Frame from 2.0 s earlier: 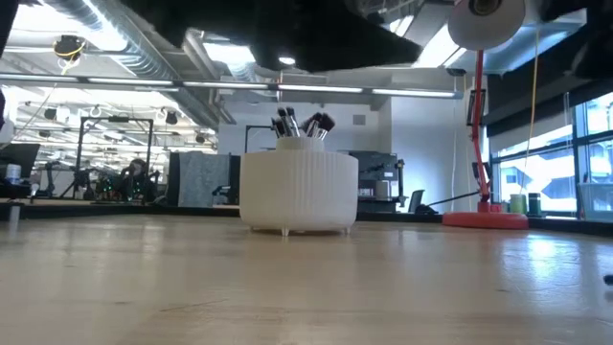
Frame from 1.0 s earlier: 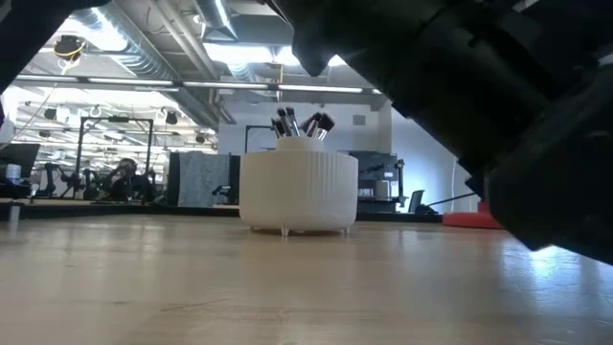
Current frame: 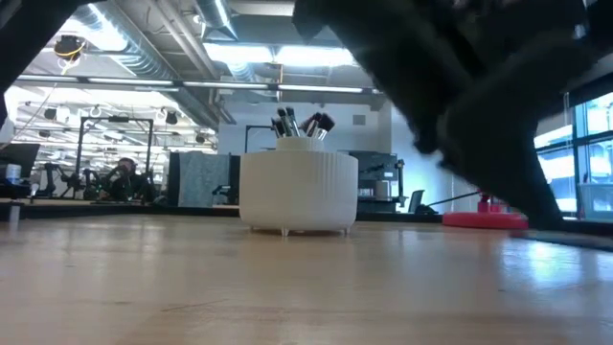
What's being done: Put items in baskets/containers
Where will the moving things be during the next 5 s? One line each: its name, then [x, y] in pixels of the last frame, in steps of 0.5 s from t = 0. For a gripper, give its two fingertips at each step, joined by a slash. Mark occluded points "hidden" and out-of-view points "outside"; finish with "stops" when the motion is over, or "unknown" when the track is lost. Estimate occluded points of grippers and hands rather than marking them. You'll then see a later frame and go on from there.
thin black makeup brush: [582, 241] [582, 262] [581, 263] [580, 251] [580, 230] [535, 176] [530, 172] [514, 126] [398, 88] [368, 93] [347, 33]
robot's left gripper: [552, 225]/[552, 225] [537, 211]/[538, 212] [529, 214]/[529, 214] [518, 217]/[519, 217] [574, 184]/[587, 189] [559, 192]/[583, 198] [560, 193]/[562, 193] [532, 154]/[535, 154] [395, 111]/[396, 111] [405, 106]/[407, 105] [395, 5]/[396, 2]
robot's right gripper: outside outside outside outside outside outside outside/[606, 115] outside outside outside outside/[490, 15]

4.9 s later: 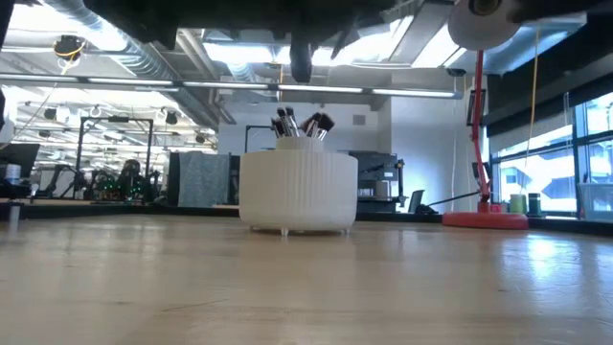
thin black makeup brush: [347, 30] [350, 56] [345, 75] [345, 75] [345, 75] [342, 75] [327, 78] [312, 80] [310, 134] [309, 145] [308, 145]
robot's left gripper: [396, 1]/outside [377, 55]/[378, 53] [365, 80]/[367, 79] [365, 82]/[366, 81] [363, 85]/[364, 84] [367, 77]/[368, 76] [353, 88]/[358, 85] [272, 47]/[279, 39] [254, 47]/[261, 44] [248, 40]/[256, 37] [258, 35]/[263, 28]
robot's right gripper: [518, 5]/[517, 27] [413, 19]/[429, 32] [479, 6]/[441, 36] [428, 108]/[415, 124] [369, 15]/[365, 40] [345, 43]/[347, 62] [341, 42]/[342, 44] [308, 58]/[309, 59] [299, 80]/[309, 91] [344, 60]/[354, 71] outside

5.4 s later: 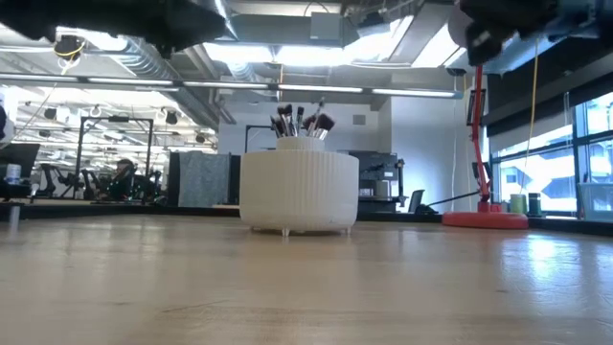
robot's left gripper: [227, 31]/[229, 23] [191, 65]/[191, 58] [177, 73]/[176, 65] [165, 86]/[162, 79] [158, 86]/[147, 78] [161, 95]/[150, 87] stops
robot's right gripper: outside [473, 52]/[473, 52] [489, 51]/[488, 51] [507, 53]/[506, 53] [514, 80]/[513, 80] [511, 82]/[506, 85] [493, 97]/[487, 102] stops

